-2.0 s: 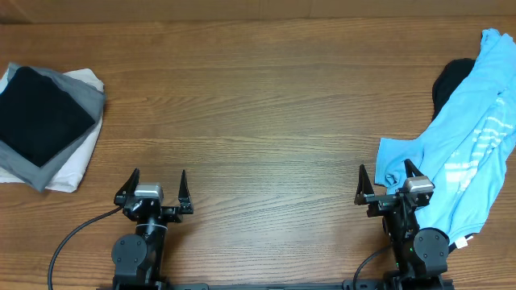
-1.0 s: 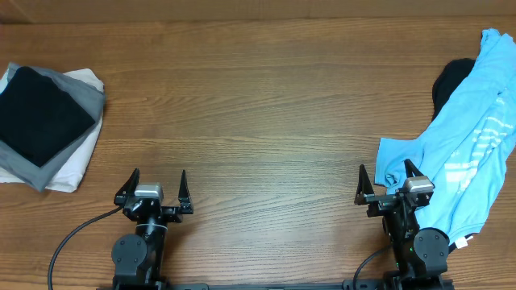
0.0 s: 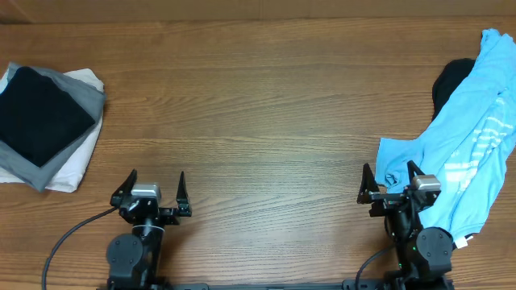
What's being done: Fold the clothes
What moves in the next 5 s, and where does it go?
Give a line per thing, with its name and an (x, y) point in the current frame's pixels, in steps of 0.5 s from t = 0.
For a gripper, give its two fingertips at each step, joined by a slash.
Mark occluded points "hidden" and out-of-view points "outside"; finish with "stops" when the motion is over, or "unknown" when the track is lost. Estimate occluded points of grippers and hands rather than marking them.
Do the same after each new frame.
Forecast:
light blue printed T-shirt: (460, 151) (460, 151) (460, 151) (460, 151) (458, 151) (427, 142) (390, 135) (377, 134) (374, 134) (374, 134) (379, 122)
black garment: (451, 157) (451, 157) (451, 157) (451, 157) (451, 157) (434, 169) (407, 181) (389, 181) (385, 181) (385, 181) (380, 180)
robot's left gripper: (137, 171)/(181, 172) (138, 159)/(182, 160) (155, 157)/(195, 158) (156, 156)/(196, 156) (156, 156)/(196, 156) (156, 154)/(196, 154) (156, 154)/(196, 154) (167, 149)/(205, 148) (256, 158)/(285, 157) (296, 169)/(310, 166) (301, 161)/(301, 161)
robot's right gripper: (366, 165)/(408, 163) (368, 139)/(411, 142) (363, 149)/(391, 153) (370, 166)/(392, 171) (388, 169)/(388, 169) (344, 99)/(344, 99) (253, 92)/(254, 91) (334, 80)/(374, 86) (420, 111)/(456, 137) (417, 111)/(454, 137) (414, 121)/(450, 147)

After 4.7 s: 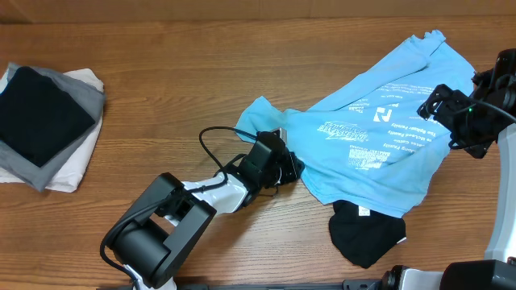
light blue printed T-shirt: (374, 134) (381, 116) (377, 112) (367, 119) (367, 120) (366, 121) (357, 117) (334, 109) (316, 102) stops
black garment: (385, 181) (378, 179) (371, 176) (366, 174) (368, 175) (373, 177) (381, 178) (402, 178) (419, 179) stops
robot's left gripper: (301, 166)/(303, 165) (285, 145)/(285, 145) (248, 79)/(248, 79) (241, 118)/(241, 118) (270, 172)/(291, 166) (265, 180)/(288, 172) (271, 167)/(271, 167) (174, 89)/(174, 89) (149, 56)/(151, 55) (237, 96)/(258, 90) (318, 145)/(338, 138)
robot's right gripper: (417, 112)/(454, 138) (403, 138)/(438, 163) (373, 180)/(399, 204) (356, 189)/(375, 203) (367, 202)/(367, 202) (382, 202)/(382, 202) (385, 198)/(385, 198) (446, 194)/(446, 194) (449, 188)/(451, 195) (415, 123)/(441, 149) (392, 130)/(425, 145)

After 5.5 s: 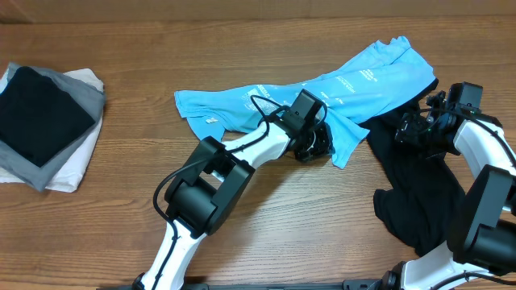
light blue printed T-shirt: (316, 102) (312, 102) (309, 106) (300, 115) (277, 123) (268, 127) (268, 127) (268, 127) (277, 123) (287, 118) (294, 119)
black garment: (419, 179) (421, 178) (440, 174) (468, 176) (476, 184) (484, 189) (486, 193) stops
robot's left gripper: (332, 150)/(332, 150) (271, 159)/(271, 159) (219, 156)/(219, 156) (212, 174)/(212, 174) (171, 174)/(171, 174) (165, 174)/(165, 174) (167, 172)/(167, 172) (167, 172)/(167, 172) (173, 166)/(173, 166) (146, 84)/(146, 84) (89, 79)/(89, 79)
robot's right gripper: (394, 133)/(420, 144) (392, 135)/(417, 146) (456, 149)/(463, 154) (470, 119)/(483, 133) (416, 123)/(418, 124) (443, 121)/(457, 139) (386, 125)/(406, 139) (398, 124)/(400, 126) (397, 137)/(397, 137) (478, 71)/(478, 71) outside

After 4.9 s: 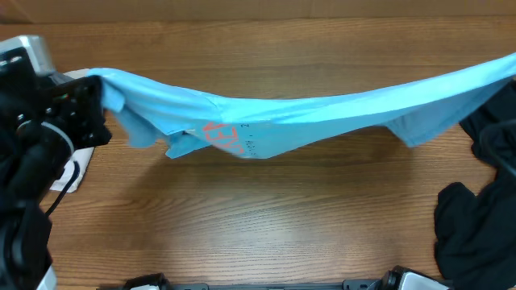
light blue printed T-shirt: (294, 114) (291, 83) (286, 33) (285, 26) (289, 83) (282, 102) (276, 112) (272, 114) (269, 112) (268, 107) (268, 106)
robot's left gripper: (96, 80)/(96, 80) (137, 50)/(137, 50) outside (136, 15)/(136, 15) (201, 140)/(201, 140) (172, 176)/(173, 176) (153, 197)/(153, 197) (146, 202)/(146, 202) (144, 159)/(144, 159) (156, 148)/(156, 148) (164, 141)/(164, 141)
robot's right gripper: outside (469, 37)/(469, 37) outside (487, 18)/(487, 18) (426, 128)/(427, 128) (436, 169)/(436, 169) (433, 187)/(433, 187) (434, 181)/(435, 181) (424, 140)/(424, 140) (427, 122)/(427, 122) (412, 123)/(412, 123)

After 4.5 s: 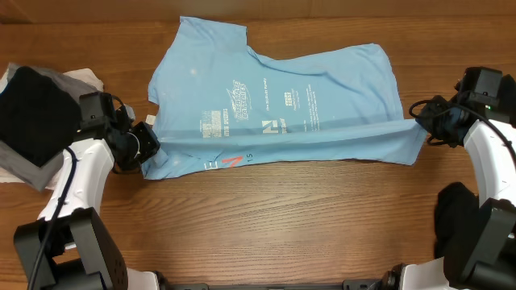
robot's left gripper: (156, 148)/(157, 148) (164, 141)/(164, 141) (160, 143)/(164, 140) (162, 147)/(175, 137) (217, 141)/(232, 141) (214, 143)/(227, 146) (214, 152)/(217, 153) (212, 145)/(212, 145) (208, 99)/(208, 99) (203, 120)/(203, 120) (213, 144)/(213, 144)
robot's right gripper: (426, 121)/(426, 121) (411, 122)/(411, 122) (408, 114)/(413, 117) (407, 130)/(414, 134) (401, 145)/(404, 147) (397, 153)/(400, 155) (397, 153)/(400, 154) (397, 153)/(400, 155) (397, 153)/(400, 154) (394, 151)/(402, 156) (405, 128)/(415, 134)

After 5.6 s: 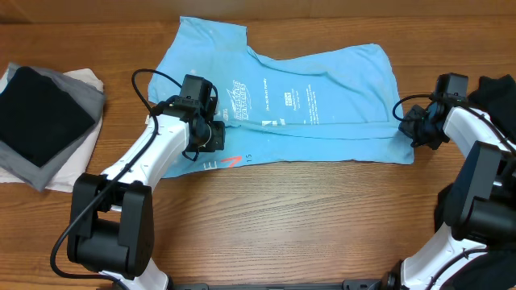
light blue printed T-shirt: (268, 106) (268, 106) (268, 106) (268, 106) (274, 116) (282, 131) stops
robot's left gripper: (213, 143)/(213, 143) (213, 143)/(213, 143) (211, 145)/(212, 145) (202, 163)/(203, 163) (193, 179)/(193, 179) (185, 204)/(185, 204) (174, 118)/(203, 113) (171, 51)/(199, 48) (185, 53)/(207, 50) (203, 52)/(212, 51) (210, 56)/(210, 56)
robot's right gripper: (409, 132)/(409, 133) (407, 102)/(408, 102) (402, 126)/(410, 132) (401, 147)/(409, 152) (412, 173)/(412, 173) (423, 191)/(423, 191) (419, 127)/(437, 144) (410, 121)/(428, 136) (410, 121)/(428, 136) (411, 119)/(428, 135) (414, 114)/(428, 126)

